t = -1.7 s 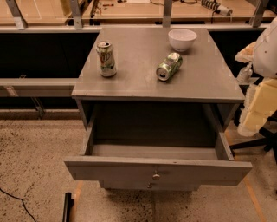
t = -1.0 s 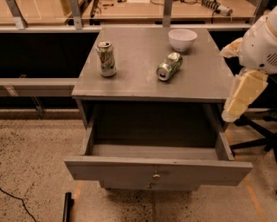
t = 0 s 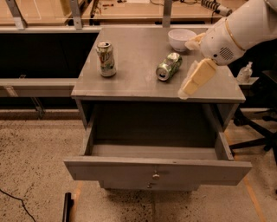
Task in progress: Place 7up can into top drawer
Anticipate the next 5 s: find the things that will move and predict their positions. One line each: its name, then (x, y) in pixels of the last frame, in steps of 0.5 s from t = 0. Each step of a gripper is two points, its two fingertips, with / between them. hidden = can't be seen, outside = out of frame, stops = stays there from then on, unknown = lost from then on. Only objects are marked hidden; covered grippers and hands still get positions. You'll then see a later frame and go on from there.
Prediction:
silver and green 7up can: (106, 59) (106, 59) (106, 59) (106, 59) (106, 59) (106, 59) (106, 59) (106, 59) (106, 59) (109, 57) (117, 49)
robot gripper: (183, 95)/(187, 45) (173, 85)/(179, 37) (160, 75)/(168, 31) (145, 65)/(156, 27) (136, 63)/(151, 27) (124, 61)/(142, 29) (114, 61)/(133, 30) (106, 63)/(125, 32) (100, 65)/(115, 39) (103, 61)/(111, 44) (111, 53)/(116, 39)

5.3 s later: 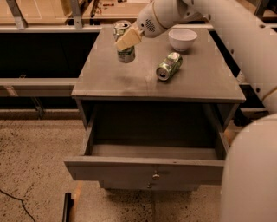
silver and green 7up can: (124, 42) (126, 54) (129, 83) (133, 89) (138, 106) (142, 120) (146, 129) (147, 133) (148, 133) (152, 130) (160, 133)
robot gripper: (117, 46)/(122, 33) (118, 59)/(123, 45) (121, 89)/(125, 75) (123, 94)/(128, 80) (129, 111)/(134, 98) (134, 126)/(138, 112) (140, 136)/(143, 121) (141, 140)/(144, 126) (141, 139)/(145, 125) (144, 138)/(152, 117) (148, 145)/(167, 104)

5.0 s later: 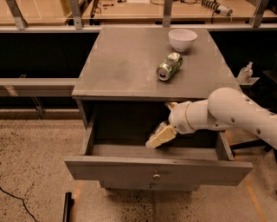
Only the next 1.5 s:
silver and green 7up can: (160, 133) (178, 143) (184, 146) (184, 146)
robot gripper: (148, 145)/(167, 104) (149, 133)/(164, 105) (150, 107)/(160, 90) (151, 73)/(154, 66)

